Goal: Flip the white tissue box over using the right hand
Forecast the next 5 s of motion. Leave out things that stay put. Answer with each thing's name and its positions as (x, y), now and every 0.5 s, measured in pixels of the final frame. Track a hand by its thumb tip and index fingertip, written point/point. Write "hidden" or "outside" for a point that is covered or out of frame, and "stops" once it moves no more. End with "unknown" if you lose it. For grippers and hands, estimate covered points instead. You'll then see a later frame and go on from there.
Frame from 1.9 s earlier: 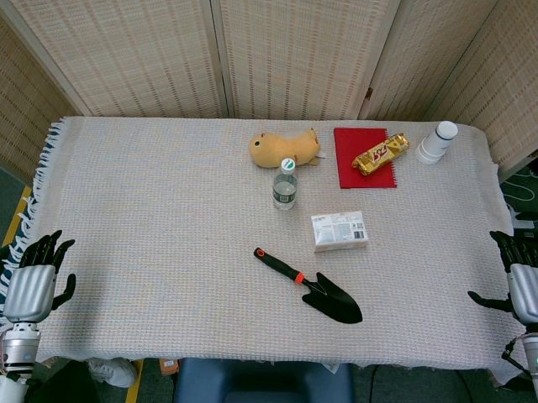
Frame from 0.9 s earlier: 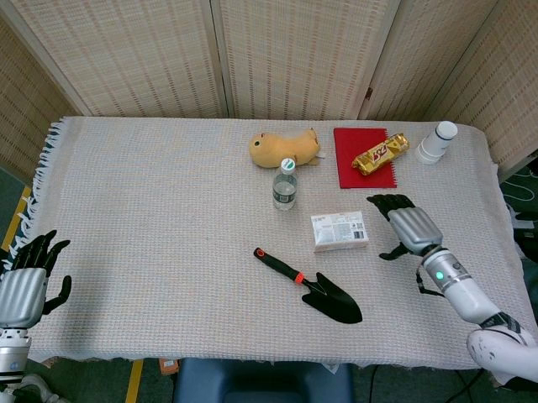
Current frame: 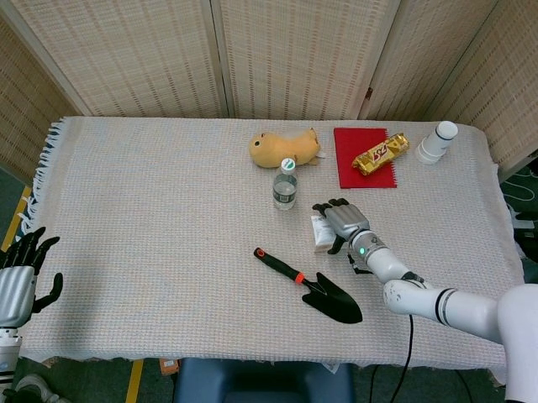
white and peach tissue pack: (339, 231) (338, 232) (331, 222) (340, 222) (342, 225) (342, 225) (343, 225) (352, 227) stops
right robot hand: (328, 253)/(313, 207) (325, 251)/(315, 217) (315, 236)/(315, 198) (334, 232)/(336, 193) (341, 233)/(344, 195) (339, 232)/(343, 195) (342, 234)/(345, 197) (353, 238)/(355, 200) (352, 242)/(349, 199) (359, 247)/(357, 196) (365, 252)/(359, 194)

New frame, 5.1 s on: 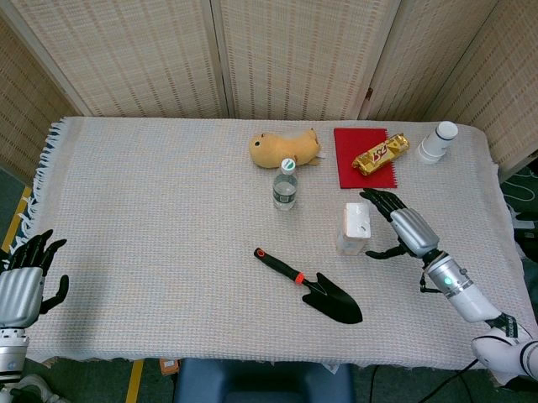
white and peach tissue pack: (354, 228) (354, 228) (354, 228) (354, 228) (354, 228) (354, 228) (351, 222) (350, 212) (335, 202) (319, 216) (320, 224)
right robot hand: (366, 253)/(360, 193) (371, 239)/(362, 178) (364, 241)/(353, 184) (361, 243)/(349, 189) (358, 242)/(347, 197) (357, 241)/(350, 202) (354, 235)/(349, 196) (357, 226)/(358, 186) (350, 217)/(358, 179) (333, 229)/(333, 191) (338, 238)/(335, 203)

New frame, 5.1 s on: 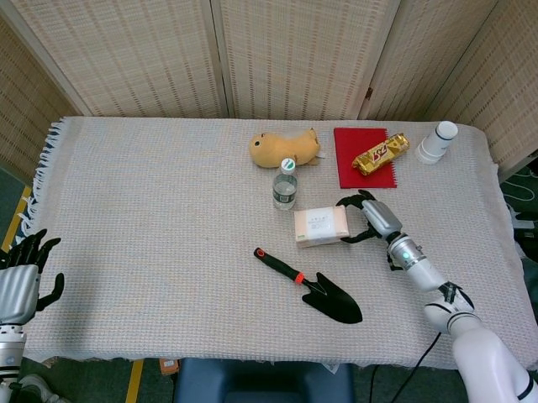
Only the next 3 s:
white and peach tissue pack: (321, 226) (330, 231) (335, 234) (345, 229) stops
right robot hand: (340, 239)/(336, 205) (348, 244)/(342, 211) (353, 247)/(345, 213) (362, 245)/(356, 205) (365, 248)/(361, 199) (400, 257)/(406, 203) (446, 263)/(468, 205)

